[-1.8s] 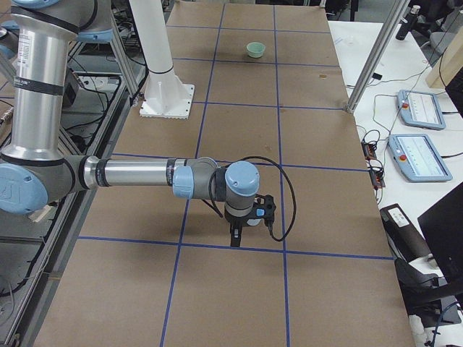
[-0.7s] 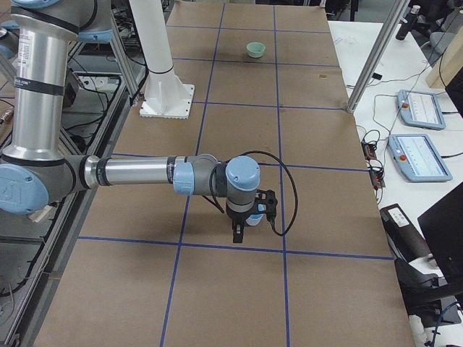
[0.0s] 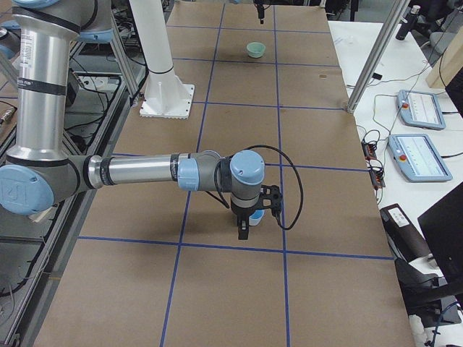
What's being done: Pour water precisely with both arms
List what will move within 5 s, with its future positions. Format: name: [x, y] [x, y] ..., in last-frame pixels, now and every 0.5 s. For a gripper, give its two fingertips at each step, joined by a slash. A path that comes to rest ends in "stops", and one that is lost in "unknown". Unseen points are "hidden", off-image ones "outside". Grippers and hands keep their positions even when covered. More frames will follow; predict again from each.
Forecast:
light green bowl: [255, 50] [255, 50] [255, 50] [255, 51] [259, 54] [266, 58] [272, 62] [268, 76] [264, 89] [260, 102] [260, 102]
robot's left gripper: [261, 27]/[263, 32] [257, 40]/[259, 45] [256, 45]/[257, 50] [256, 48]/[256, 48] [259, 45]/[260, 45] [272, 50]/[272, 50] [264, 79]/[264, 79] [261, 94]/[261, 94] [260, 94]/[261, 96] [267, 77]/[273, 84] [272, 67]/[278, 73]
robot's right gripper: [242, 210]/[243, 235] [242, 210]/[242, 235] [242, 210]/[242, 235] [241, 211]/[242, 235] [241, 211]/[241, 236] [238, 212]/[239, 238] [239, 211]/[240, 236] [240, 210]/[241, 235] [241, 209]/[242, 234] [247, 200]/[250, 225] [243, 188]/[241, 209]

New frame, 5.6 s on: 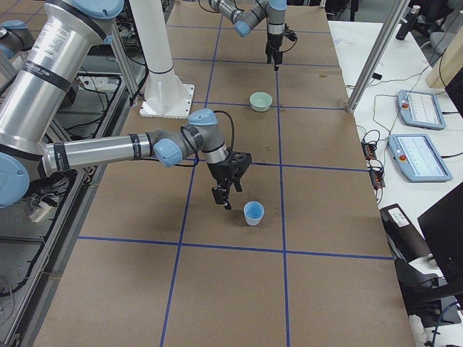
robot's right gripper: [239, 193]/[229, 210] [240, 193]/[229, 207] [245, 198]/[234, 212] [249, 200]/[239, 214] [251, 202]/[242, 216] [251, 205]/[242, 219] [251, 207]/[242, 221] [253, 211]/[243, 225] [257, 211]/[247, 225] [260, 214]/[249, 227] [261, 216]/[250, 230]

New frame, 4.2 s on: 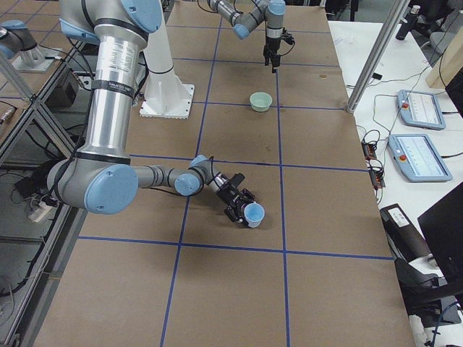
light blue cup: [254, 215] [256, 214] [258, 213] [262, 208] [273, 194] [280, 181] [283, 152] [286, 118] [277, 109] [268, 101] [260, 95]
robot's left gripper: [269, 68]/[275, 75] [269, 68]/[275, 75] [269, 68]/[275, 75] [269, 68]/[275, 75] [269, 68]/[275, 75] [270, 66]/[277, 73] [273, 63]/[280, 70] [278, 55]/[283, 62] [279, 49]/[283, 55] [278, 45]/[281, 51] [277, 45]/[280, 51]
robot's right gripper: [258, 212]/[248, 226] [260, 215]/[250, 229] [262, 216]/[251, 229] [268, 212]/[260, 222] [278, 194]/[273, 206] [284, 180]/[282, 192] [284, 144]/[289, 155] [280, 109]/[288, 120] [264, 95]/[274, 103] [256, 95]/[265, 102] [254, 96]/[263, 103]

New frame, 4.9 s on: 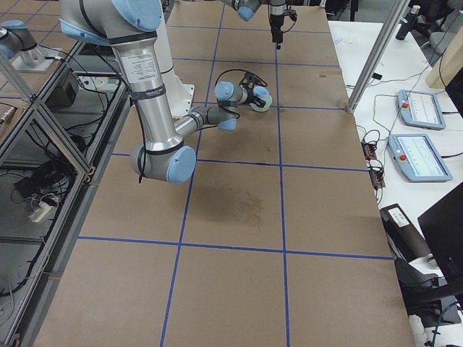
light blue cup: [260, 95] [256, 95] [251, 96] [251, 97] [251, 99] [252, 101] [252, 102] [252, 101] [253, 100] stops
robot's right gripper: [255, 97]/[264, 103] [251, 95]/[261, 101] [246, 95]/[255, 100] [246, 99]/[256, 103] [247, 100]/[257, 104] [247, 102]/[256, 106] [248, 104]/[258, 108] [247, 102]/[257, 106] [247, 100]/[257, 103] stops

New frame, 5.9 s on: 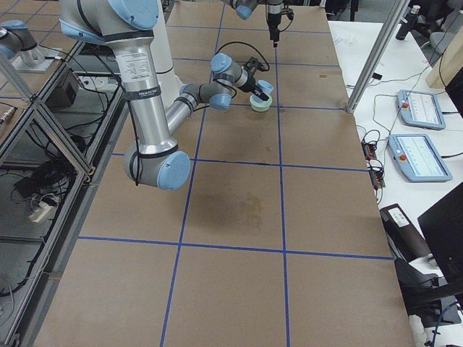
light blue cup: [263, 90] [265, 132] [261, 153] [255, 166] [243, 164] [231, 162] [228, 167] [227, 170] stops
robot's right gripper: [260, 95]/[268, 103] [265, 133]/[269, 143] [266, 167]/[266, 179] [253, 162]/[253, 174] [240, 158]/[240, 170] [234, 161]/[235, 172] [232, 168]/[233, 178] stops

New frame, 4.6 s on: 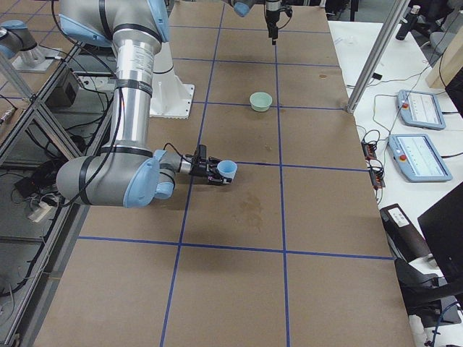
robot's left gripper: [273, 40]/[276, 47] [273, 40]/[276, 47] [273, 40]/[276, 47] [273, 40]/[276, 47] [273, 40]/[276, 47] [273, 40]/[276, 47] [272, 39]/[276, 46] [272, 38]/[275, 45] [271, 38]/[275, 45] [272, 39]/[275, 46] [269, 53]/[272, 60]
robot's right gripper: [231, 170]/[232, 181] [230, 169]/[231, 182] [229, 168]/[230, 182] [230, 167]/[231, 181] [230, 166]/[231, 182] [230, 160]/[231, 176] [229, 157]/[231, 172] [232, 147]/[235, 162] [247, 150]/[250, 165] [261, 155]/[266, 171] [273, 167]/[280, 185]

